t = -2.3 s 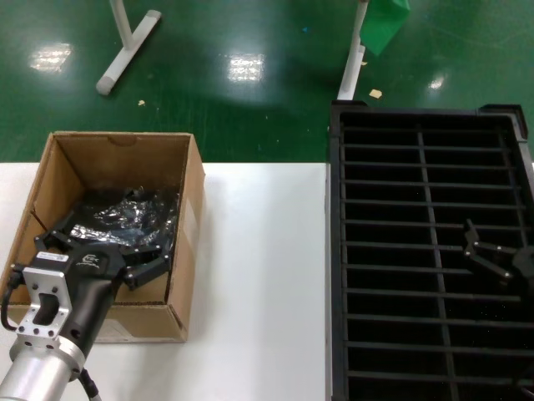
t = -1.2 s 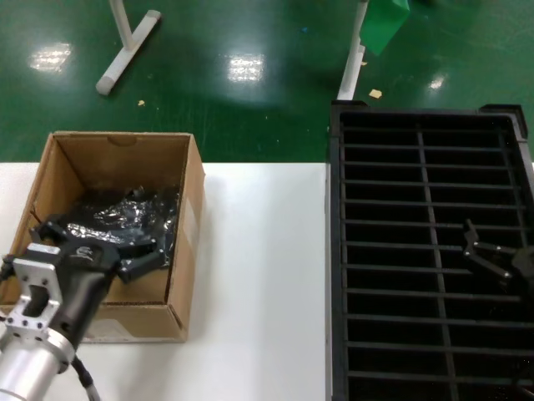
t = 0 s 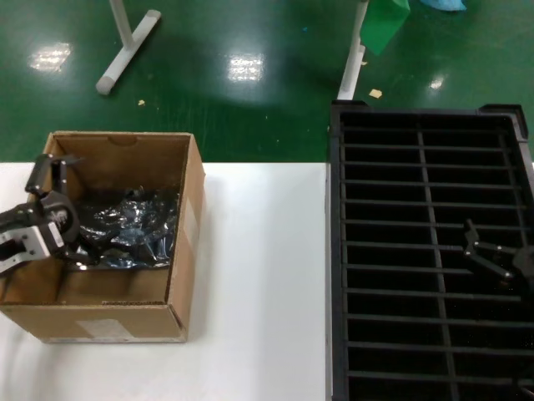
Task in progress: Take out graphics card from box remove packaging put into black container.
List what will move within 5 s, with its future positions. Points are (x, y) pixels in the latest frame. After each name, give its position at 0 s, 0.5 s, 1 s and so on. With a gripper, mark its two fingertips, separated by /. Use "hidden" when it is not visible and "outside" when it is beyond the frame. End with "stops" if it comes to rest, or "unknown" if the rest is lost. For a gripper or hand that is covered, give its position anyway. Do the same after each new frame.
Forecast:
graphics card: (119, 219) (119, 219) (119, 219) (119, 219) (119, 219) (119, 220) (119, 221) (118, 220) (117, 209) (113, 195) (103, 199)
translucent antistatic bag: (124, 218) (124, 218) (124, 218) (124, 218) (124, 218) (124, 219) (124, 220) (123, 219) (121, 207) (117, 192) (112, 195)
left gripper: (83, 159)/(119, 234) (96, 180)/(112, 258) (103, 185)/(123, 260) (115, 176)/(136, 250) (123, 171)/(142, 247) (129, 184)/(142, 246) (126, 206)/(134, 238) (124, 212)/(128, 228) (119, 204)/(122, 211) (107, 191)/(110, 198) (90, 197)/(93, 206)

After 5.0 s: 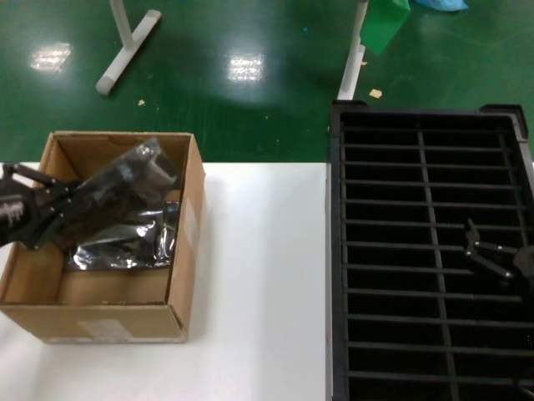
graphics card: (103, 199) (119, 185) (156, 205) (197, 253) (192, 265) (188, 276) (202, 293) (223, 291) (244, 290) (257, 299) (264, 309)
translucent antistatic bag: (112, 195) (130, 183) (168, 204) (209, 253) (204, 266) (200, 276) (211, 294) (231, 293) (250, 293) (262, 303) (267, 313)
left gripper: (90, 197)/(93, 206) (102, 181)/(104, 190) (139, 200)/(141, 209) (185, 246)/(185, 257) (181, 252)/(181, 266) (178, 261)/(178, 273) (188, 279)/(187, 288) (212, 275)/(209, 284) (234, 271)/(229, 282) (246, 278)/(241, 289) (250, 287)/(245, 298)
right gripper: (469, 220)/(532, 205) (468, 220)/(532, 205) (468, 220)/(532, 205) (459, 222)/(532, 206) (413, 240)/(493, 216) (355, 267)/(410, 239) (336, 284)/(360, 267) (327, 294)/(338, 284) (322, 300)/(327, 294) (318, 304)/(322, 298) (312, 314)/(315, 308)

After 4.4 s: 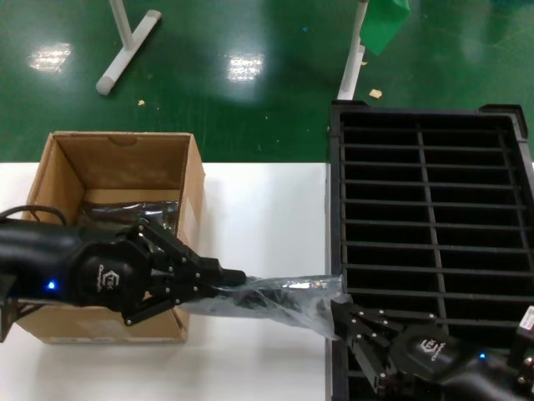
graphics card: (256, 297) (263, 307) (269, 318) (269, 319) (270, 322) (269, 324) (268, 335) (262, 349) (256, 347) (251, 348) (254, 336)
translucent antistatic bag: (261, 301) (266, 311) (271, 322) (271, 324) (272, 329) (277, 335) (274, 343) (268, 352) (258, 348) (247, 345) (228, 333)
left gripper: (245, 277)/(240, 287) (250, 285)/(244, 296) (254, 294)/(248, 305) (255, 298)/(249, 310) (255, 300)/(249, 313) (256, 311)/(251, 322) (256, 321)/(251, 331) (258, 320)/(253, 332) (247, 318)/(243, 331) (233, 323)/(229, 335) (215, 313)/(212, 323)
right gripper: (319, 302)/(323, 297) (313, 312)/(317, 306) (308, 321)/(310, 315) (302, 323)/(310, 311) (291, 342)/(311, 312) (283, 362)/(316, 307) (286, 363)/(312, 316) (292, 352)/(305, 327) (292, 339)/(298, 328) (287, 334)/(291, 327) (293, 325)/(296, 317)

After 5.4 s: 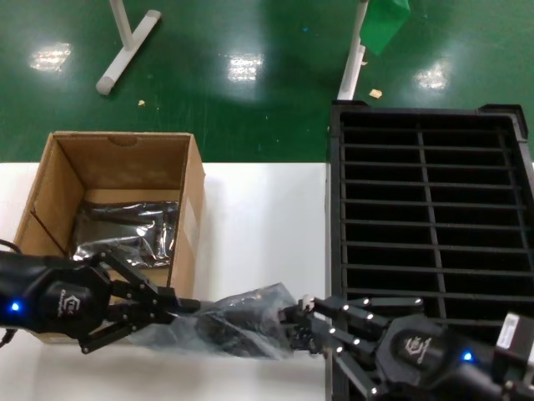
graphics card: (257, 326) (312, 298) (367, 271) (407, 256) (445, 253) (480, 266) (501, 273) (506, 272) (513, 273) (515, 275) (517, 277)
translucent antistatic bag: (214, 324) (247, 287) (279, 249) (268, 245) (260, 243) stops
left gripper: (200, 305)/(198, 314) (194, 300)/(192, 308) (187, 295)/(187, 302) (187, 295)/(187, 302) (187, 289)/(186, 309) (185, 274)/(181, 325) (180, 258)/(173, 340) (170, 248)/(161, 350) (164, 246)/(157, 353) stops
right gripper: (297, 317)/(300, 309) (348, 285)/(352, 277) (398, 253)/(403, 245) (428, 240)/(434, 232) (459, 239)/(464, 231) (490, 256)/(492, 246) (509, 265)/(509, 254) (513, 264)/(513, 253) (519, 265)/(519, 255) (518, 270)/(518, 259) (516, 275)/(516, 263)

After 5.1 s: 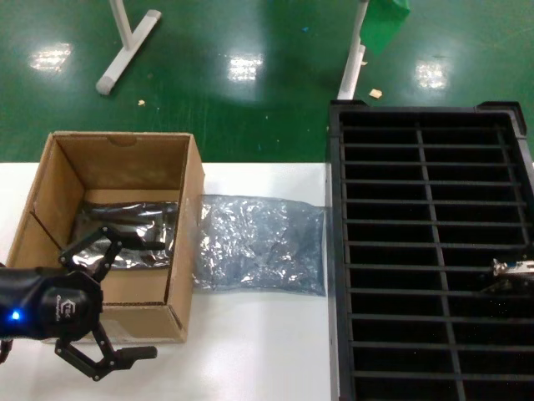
graphics card: (517, 277) (510, 268) (501, 268) (490, 276) (483, 280) stops
left gripper: (164, 246)/(157, 353) (164, 246)/(157, 353) (164, 246)/(157, 353) (164, 246)/(157, 353) (164, 246)/(157, 353) (164, 246)/(157, 353) (164, 246)/(157, 353) (189, 248)/(185, 352) (213, 244)/(224, 340) (234, 235)/(264, 320) (178, 228)/(244, 281)
right gripper: (516, 276)/(516, 264) (506, 262)/(506, 250) (495, 264)/(495, 250) (484, 276)/(484, 259) (488, 294)/(483, 243) (474, 251)/(490, 185) (473, 211)/(526, 152) (458, 206)/(527, 132) (441, 203)/(519, 127) (426, 195)/(512, 132) (439, 198)/(523, 154)

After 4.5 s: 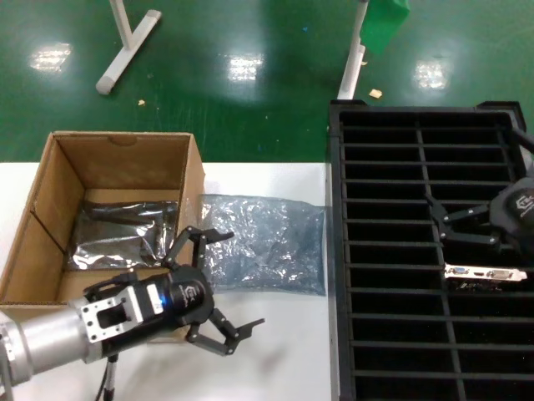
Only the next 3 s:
left gripper: (234, 235)/(264, 320) (178, 228)/(244, 281) (123, 221)/(224, 242) (100, 210)/(187, 228) (90, 208)/(179, 226) (84, 210)/(174, 230) (80, 211)/(170, 232)
right gripper: (426, 195)/(512, 132) (439, 198)/(523, 154) (451, 200)/(532, 176) (462, 213)/(532, 194) (464, 216)/(532, 200) (465, 218)/(532, 202) (466, 220)/(532, 205)

